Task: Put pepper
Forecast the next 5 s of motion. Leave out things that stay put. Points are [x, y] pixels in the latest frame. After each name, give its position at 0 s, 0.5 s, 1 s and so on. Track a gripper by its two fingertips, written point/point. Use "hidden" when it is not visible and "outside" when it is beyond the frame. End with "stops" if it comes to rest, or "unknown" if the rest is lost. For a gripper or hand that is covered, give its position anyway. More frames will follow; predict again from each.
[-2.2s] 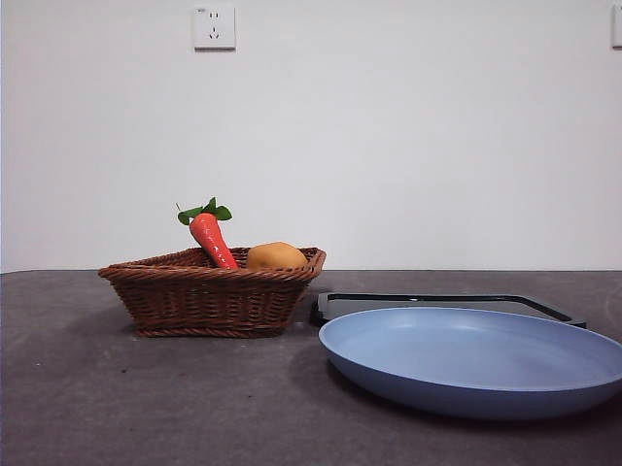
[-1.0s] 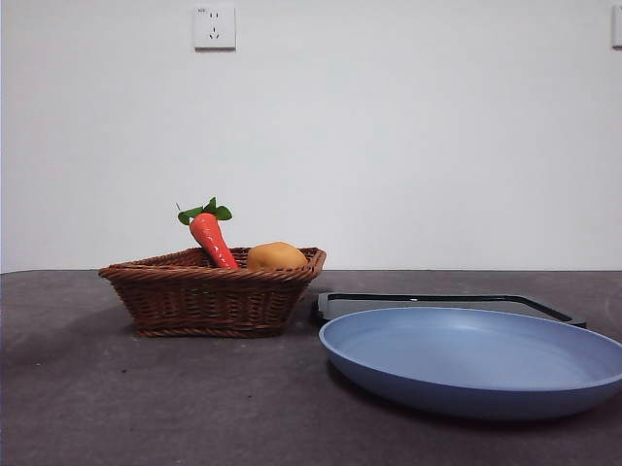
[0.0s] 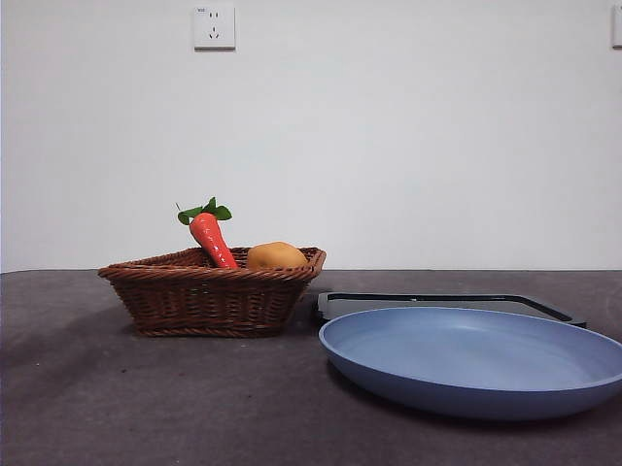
blue plate: [476, 362] [476, 362] [477, 354] [487, 281] [518, 132] [523, 115] [523, 115] [523, 115] [500, 170] [452, 249] [416, 255]
green pepper: hidden hidden hidden hidden hidden hidden hidden hidden [266, 203] [340, 175] [384, 239]
left gripper: outside outside outside [66, 67]/[84, 60] [170, 181]/[219, 173] [191, 274]/[236, 274] [189, 294]/[227, 292] [195, 276]/[220, 276] [236, 207]/[267, 210] [304, 180]/[342, 183] [344, 248]/[381, 253]
right gripper: outside [570, 289]/[618, 293] [567, 342]/[601, 353] [574, 302]/[589, 315] outside outside outside outside outside [551, 244]/[561, 251] [517, 250]/[530, 256]

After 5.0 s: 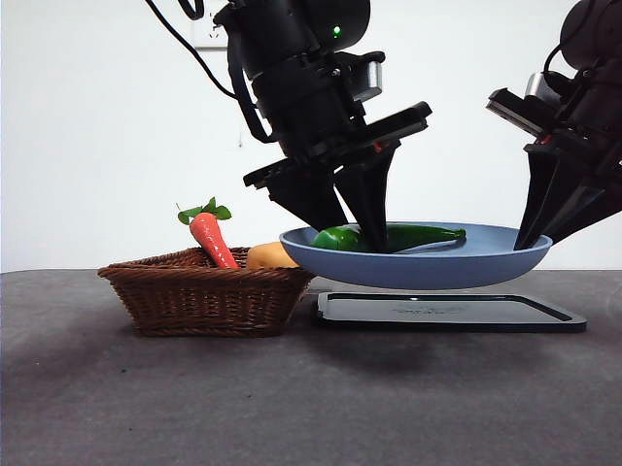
blue plate: [416, 255] [420, 250] [434, 251] [444, 277] [444, 298] stops
green pepper: [384, 239] [390, 235] [410, 239] [428, 268] [430, 289] stops
left gripper: [345, 249]/[381, 253] [320, 169]/[370, 162] [300, 33]/[344, 6] outside outside outside outside outside outside outside outside
right gripper: [517, 250]/[530, 256] [519, 247]/[531, 254] [523, 252]/[534, 258] [523, 275]/[532, 282] [525, 260]/[541, 269] [533, 195]/[559, 207] outside outside outside outside outside

